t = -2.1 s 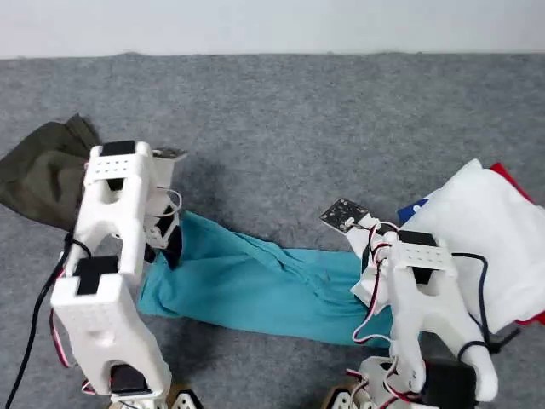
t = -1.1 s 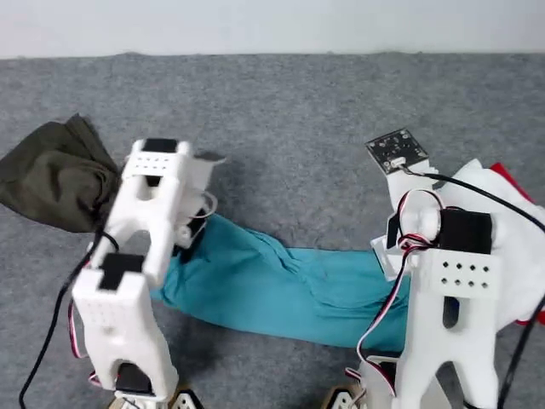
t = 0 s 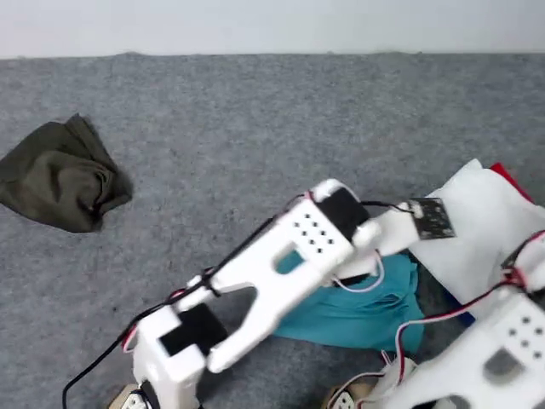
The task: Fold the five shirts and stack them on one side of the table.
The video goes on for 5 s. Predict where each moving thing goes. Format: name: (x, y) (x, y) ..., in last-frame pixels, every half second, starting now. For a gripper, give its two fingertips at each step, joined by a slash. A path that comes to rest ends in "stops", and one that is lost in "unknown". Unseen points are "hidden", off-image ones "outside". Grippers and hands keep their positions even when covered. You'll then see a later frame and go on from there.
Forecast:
teal shirt: (339, 294) (339, 294) (339, 294) (339, 294) (339, 294) (339, 294) (339, 295) (340, 296) (341, 298) (333, 284) (381, 256)
left gripper: (351, 281)/(345, 273) (340, 267)/(332, 258) (328, 253)/(319, 244) (327, 256)/(317, 246) (364, 289)/(356, 277) (358, 244)/(350, 236) (320, 201)/(313, 193) stops
right gripper: (502, 277)/(519, 288) (495, 277)/(513, 288) (487, 277)/(507, 288) (478, 278)/(499, 289) (465, 282)/(485, 292) (435, 288)/(457, 297) (394, 298)/(413, 303) (389, 301)/(403, 303) (383, 304)/(393, 304) (365, 278)/(375, 276) (409, 250)/(419, 250)

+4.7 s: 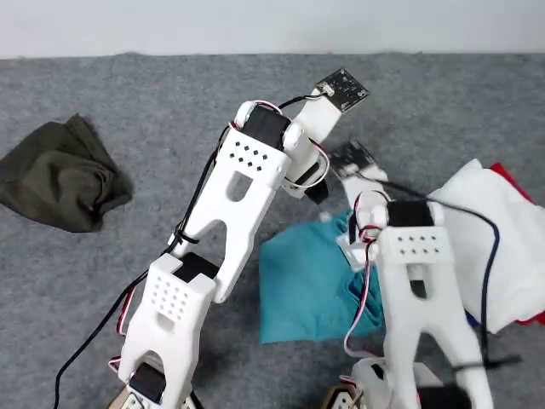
teal shirt: (328, 277) (417, 243) (460, 247) (479, 257) (481, 263) stops
dark olive shirt: (62, 176) (62, 176) (62, 176) (62, 176) (68, 174) (78, 171) (83, 170) (86, 170) (128, 138) (226, 55) (270, 149)
left gripper: (321, 204)/(313, 197) (321, 204)/(313, 197) (293, 189)/(284, 182) (230, 158)/(211, 155) (173, 141)/(151, 141) (135, 141)/(119, 142) (110, 141)/(95, 143) (103, 163)/(85, 166) (141, 164)/(124, 166) (226, 81)/(215, 79) (262, 171)/(251, 166)
right gripper: (355, 264)/(364, 261) (445, 241)/(456, 243) (500, 264)/(509, 269) (528, 280)/(536, 288) (517, 275)/(527, 285) (492, 258)/(505, 270) (480, 253)/(496, 265) (479, 254)/(494, 267) (478, 256)/(493, 268) stops

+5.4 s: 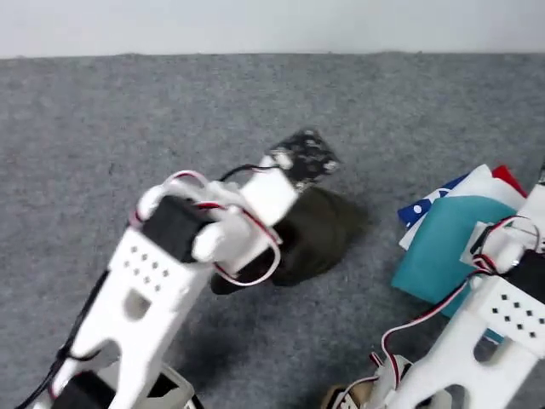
dark olive shirt: (290, 240) (226, 260) (225, 261) (224, 262) (224, 261) (225, 256) (232, 229) (248, 213) (267, 222) (288, 244) (303, 256)
left gripper: (272, 260)/(262, 252) (203, 237)/(192, 226) (166, 246)/(151, 238) (129, 255)/(110, 251) (106, 260)/(85, 258) stops
right gripper: (471, 261)/(486, 273) (400, 260)/(424, 262) (335, 278)/(355, 274) (269, 296)/(287, 285) (225, 277)/(238, 264) (211, 204)/(221, 195) (230, 152)/(239, 143) (274, 121)/(284, 115) (329, 155)/(339, 152) (355, 262)/(366, 258) (382, 275)/(400, 270)

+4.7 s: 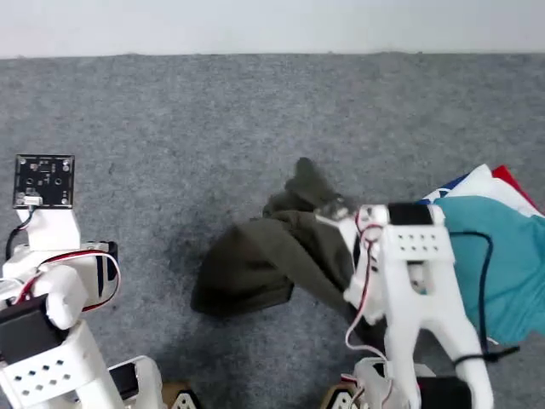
dark olive shirt: (298, 256) (307, 256) (307, 256) (307, 256) (307, 254) (307, 245) (316, 262) (324, 273) (328, 277) stops
left gripper: (106, 260)/(85, 258) (106, 260)/(85, 258) (106, 260)/(85, 258) (106, 260)/(85, 258) (106, 260)/(85, 258) (106, 260)/(85, 258) (164, 226)/(134, 226) (230, 222)/(203, 216) (283, 241)/(265, 229) (295, 259)/(280, 248) (283, 242)/(269, 235)
right gripper: (360, 317)/(372, 313) (397, 247)/(419, 241) (335, 209)/(359, 203) (324, 214)/(347, 209) (328, 204)/(342, 201) (339, 170)/(350, 167) (389, 250)/(399, 250) (422, 300)/(431, 305) (435, 320)/(443, 325) (435, 320)/(444, 325) (428, 311)/(437, 316)

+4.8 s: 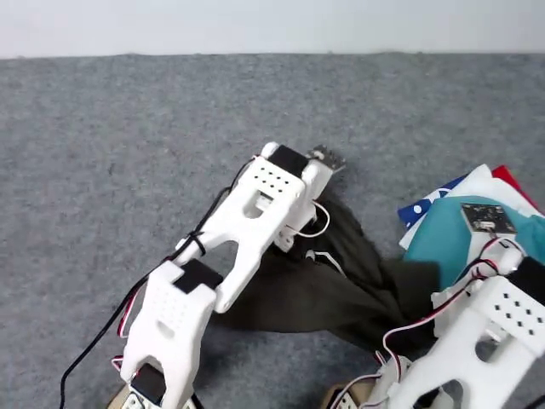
dark olive shirt: (328, 277) (325, 277) (324, 277) (324, 274) (312, 250) (293, 213) (251, 173) (223, 156) (225, 168) (228, 172) (260, 157)
left gripper: (291, 259)/(278, 251) (271, 217)/(256, 212) (271, 237)/(258, 232) (279, 254)/(269, 250) (254, 208)/(245, 205) (209, 139)/(200, 137) (172, 64)/(162, 63) (170, 21)/(160, 20) (174, 75)/(164, 74) (184, 99)/(174, 99) (180, 93)/(170, 93)
right gripper: (435, 320)/(444, 325) (418, 298)/(428, 302) (412, 291)/(423, 294) (413, 291)/(423, 295) (406, 255)/(416, 257) (394, 195)/(405, 195) (396, 98)/(409, 98) (366, 68)/(392, 68) (265, 153)/(291, 146) (247, 174)/(260, 167) (310, 134)/(320, 130)

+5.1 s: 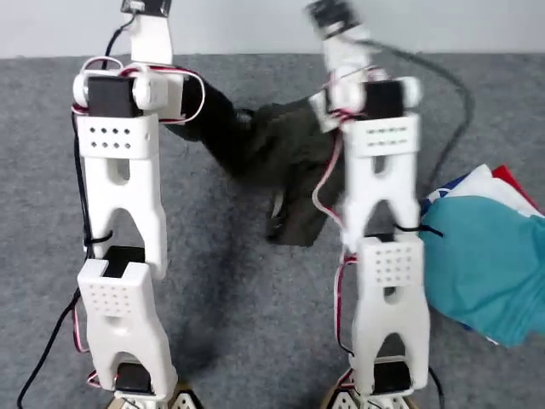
dark olive shirt: (268, 153) (268, 162) (267, 167) (264, 168) (269, 194) (272, 211) (272, 211) (275, 211) (281, 202) (278, 146) (284, 91)
left gripper: (179, 91)/(169, 91) (175, 87)/(164, 87) (171, 92)/(161, 92) (168, 104)/(157, 104) (172, 154)/(162, 154) (175, 186)/(166, 186) (175, 186)/(166, 186) (175, 186)/(166, 186) (173, 178)/(164, 178) (171, 100)/(161, 100) (169, 24)/(159, 24)
right gripper: (325, 124)/(336, 120) (347, 187)/(357, 183) (351, 206)/(362, 202) (345, 194)/(355, 190) (343, 239)/(359, 231) (348, 271)/(370, 263) (343, 268)/(362, 262) (358, 256)/(370, 253) (365, 208)/(376, 206) (373, 107)/(383, 106) (388, 27)/(399, 25)

